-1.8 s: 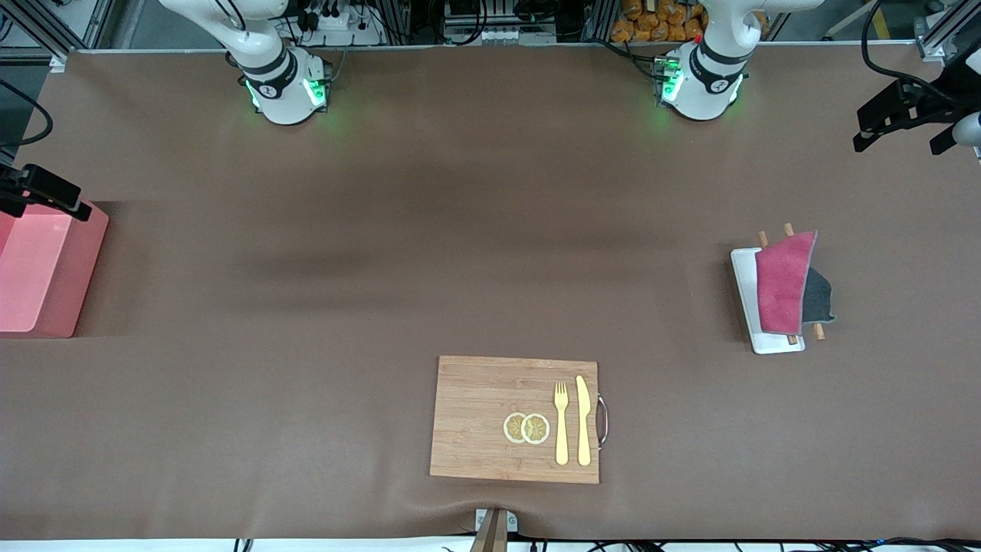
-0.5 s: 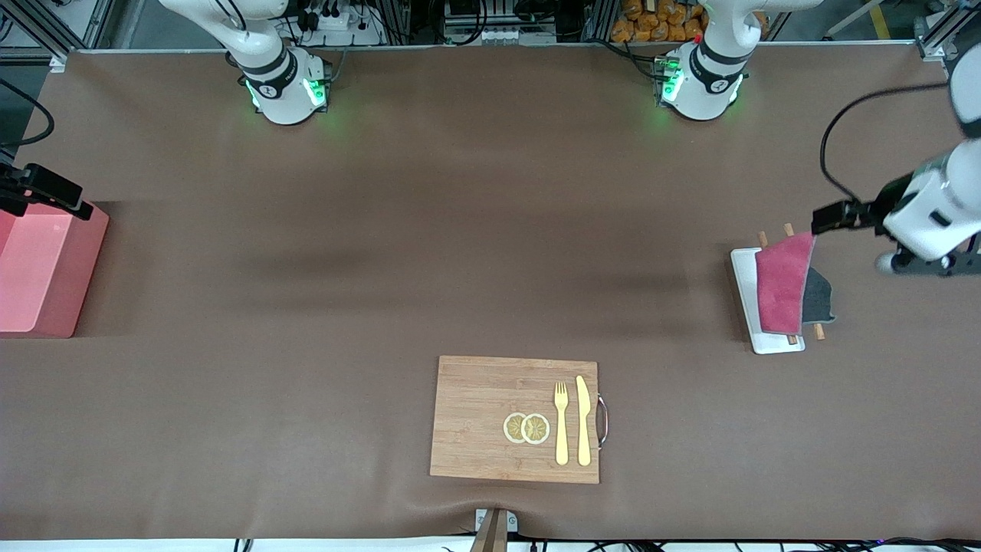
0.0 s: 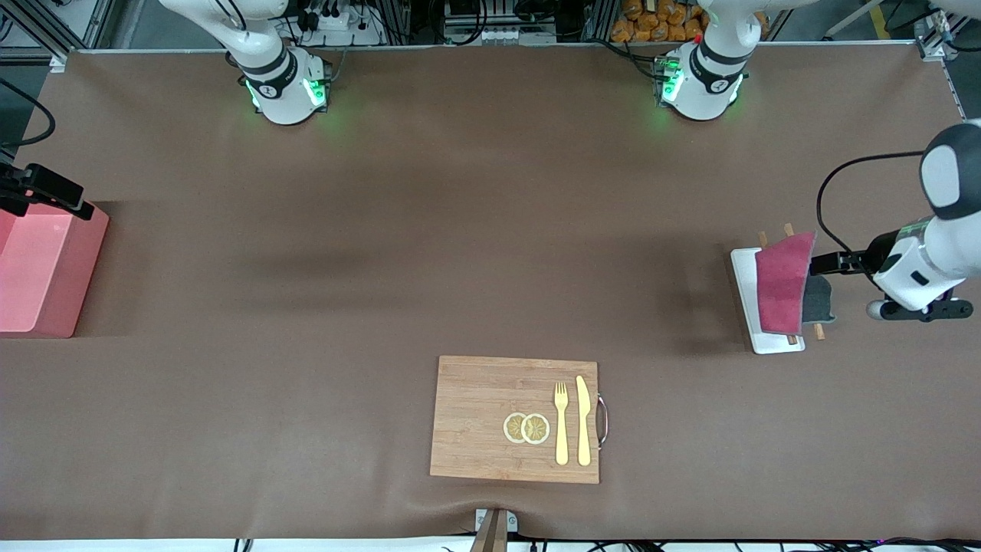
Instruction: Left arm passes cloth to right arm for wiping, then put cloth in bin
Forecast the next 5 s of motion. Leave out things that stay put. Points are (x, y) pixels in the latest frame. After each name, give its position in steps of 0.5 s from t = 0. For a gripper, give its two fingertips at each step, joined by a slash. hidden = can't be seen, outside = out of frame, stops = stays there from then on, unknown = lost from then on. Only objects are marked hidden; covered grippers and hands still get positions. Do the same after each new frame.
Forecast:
pink and grey cloth: (792, 285) (792, 285) (792, 285) (789, 285) (790, 287) (798, 288) (748, 276) (646, 264) (511, 237) (444, 222) (416, 218)
robot's left gripper: (814, 270)/(865, 268) (782, 261)/(826, 260) (777, 257)/(820, 255) (788, 256)/(803, 255) (805, 257)/(806, 257) (814, 261)/(814, 261) (780, 246)/(781, 246) (648, 216)/(649, 216) (517, 189)/(518, 189) (441, 175)/(442, 175) (413, 179)/(414, 179)
robot's right gripper: (28, 211)/(89, 214) (34, 212)/(95, 215) (36, 213)/(97, 216) (36, 214)/(97, 216) (37, 214)/(98, 216) (41, 214)/(102, 216) (106, 205)/(158, 213) (231, 203)/(263, 228) (329, 225)/(347, 269) (396, 247)/(414, 290) (427, 227)/(448, 265)

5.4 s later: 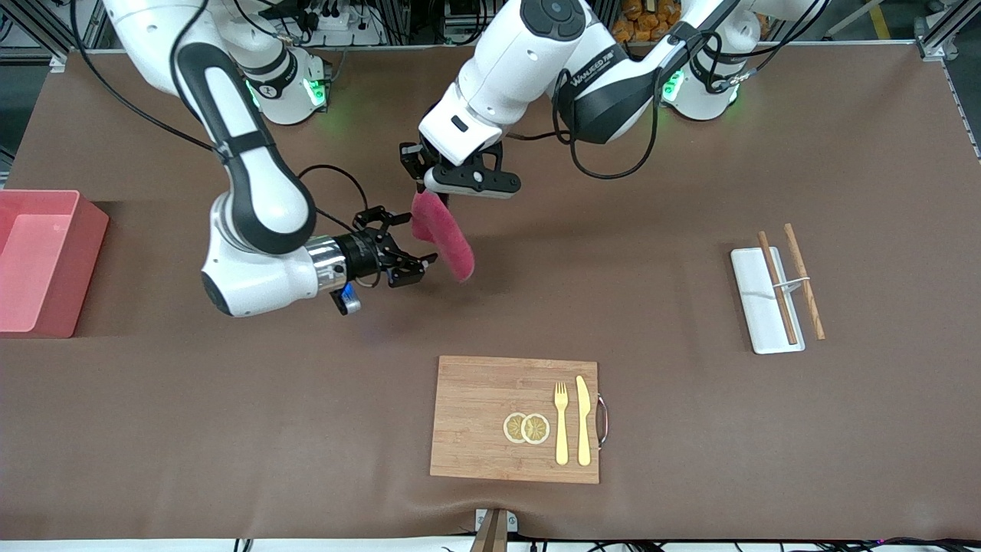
pink and grey cloth: (443, 235) (443, 233) (436, 235) (430, 237) (414, 240) (357, 254) (270, 277) (184, 272) (167, 270) (247, 271) (313, 255)
robot's left gripper: (418, 190)/(419, 190) (417, 190)/(418, 191) (417, 190)/(418, 191) (409, 191)/(426, 193) (435, 219)/(488, 222) (548, 269)/(600, 259) (609, 294)/(660, 280) (687, 306)/(740, 295) (728, 281)/(785, 270) (787, 267)/(850, 262) (725, 257)/(780, 257)
robot's right gripper: (411, 217)/(435, 254) (413, 196)/(439, 233) (446, 209)/(458, 228) (441, 225)/(442, 227) (417, 234)/(418, 235) (388, 249)/(390, 250) (269, 268)/(270, 268) (155, 258)/(157, 258) (165, 259)/(167, 259) (257, 262)/(259, 262) (325, 248)/(326, 248)

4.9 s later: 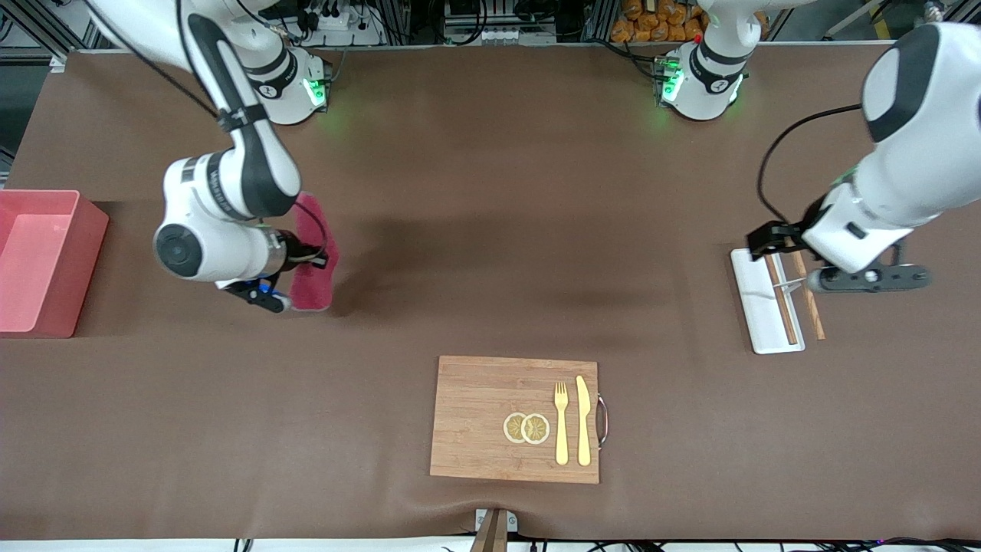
pink and grey cloth: (313, 256) (271, 257) (146, 262) (52, 258) hidden (6, 285) (22, 270) stops
robot's left gripper: (754, 257)/(812, 255) (640, 254)/(692, 255) (614, 261)/(665, 261) (665, 281)/(719, 278) (688, 287)/(743, 282) (749, 283)/(807, 275) (827, 264)/(891, 255) (824, 194)/(893, 196) (814, 173)/(883, 180) (811, 175)/(881, 183) (823, 174)/(895, 181)
robot's right gripper: (318, 250)/(319, 251) (293, 251)/(295, 252) (154, 256)/(156, 256) (4, 235)/(6, 234) outside outside outside outside outside (11, 235)/(74, 229) (63, 174)/(125, 184)

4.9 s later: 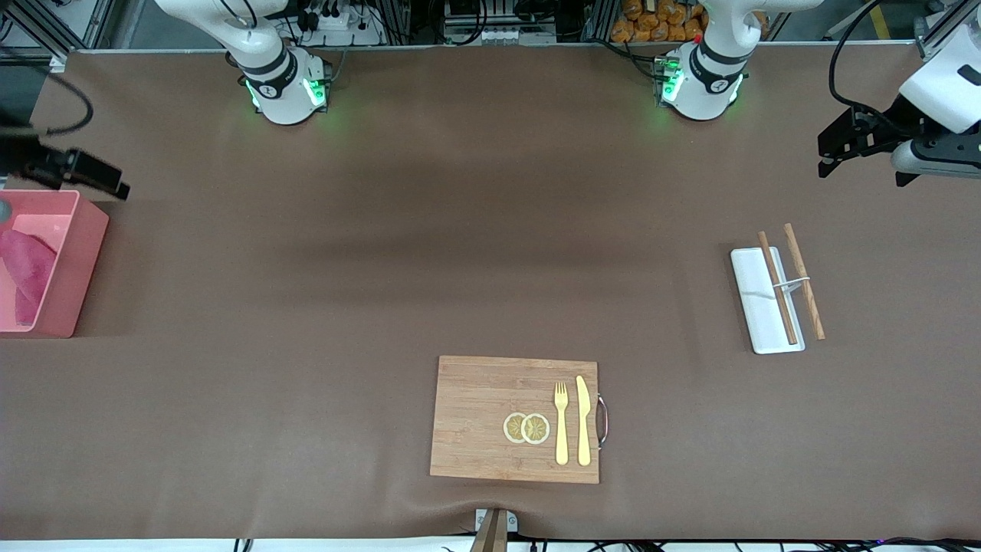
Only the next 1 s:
robot's right gripper: (63, 183)/(125, 192) (4, 155)/(67, 166) (13, 158)/(75, 169)

